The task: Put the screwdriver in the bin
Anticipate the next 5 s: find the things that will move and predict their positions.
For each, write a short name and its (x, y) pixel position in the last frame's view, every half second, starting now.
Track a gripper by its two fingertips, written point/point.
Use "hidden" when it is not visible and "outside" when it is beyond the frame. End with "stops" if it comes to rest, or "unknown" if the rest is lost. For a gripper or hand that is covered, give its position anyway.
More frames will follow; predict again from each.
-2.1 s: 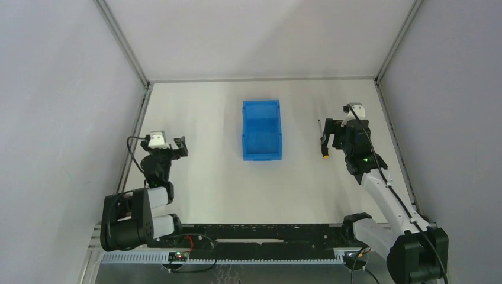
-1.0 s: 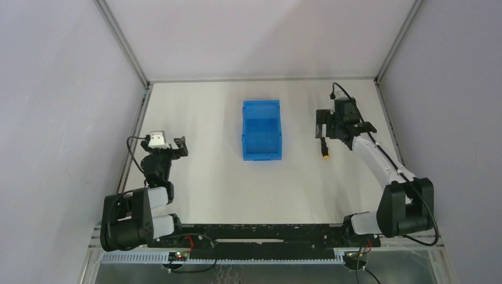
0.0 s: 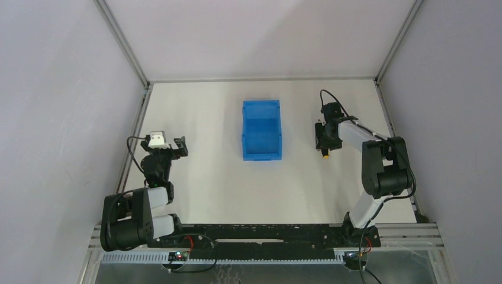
black and yellow screwdriver: (323, 141) (323, 140) (324, 133) (326, 114) (313, 94) (286, 92) (271, 105) (267, 118) (264, 127) (262, 131) (261, 134)
right gripper: (318, 149)/(328, 149) (321, 149)/(327, 149) (322, 142)/(328, 142) (324, 125)/(330, 125) (310, 107)/(317, 107) (284, 105)/(291, 105) (269, 116)/(276, 115) (263, 128)/(271, 128) (261, 136)/(268, 136) (259, 140)/(265, 140) (258, 142)/(264, 142)

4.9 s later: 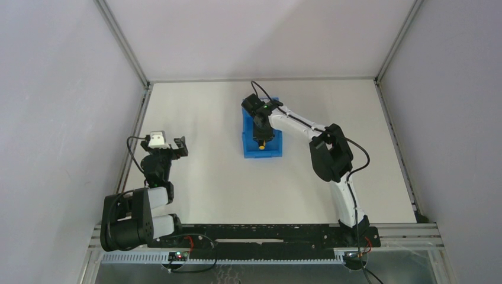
right gripper: (258, 142)/(264, 142) (258, 143)/(264, 143) (258, 143)/(264, 143) (253, 143)/(267, 143) (250, 133)/(265, 133) (251, 114)/(266, 114) (288, 113)/(302, 114) (315, 131)/(328, 132) (322, 150)/(334, 153) (322, 150)/(334, 153) (327, 152)/(338, 156)

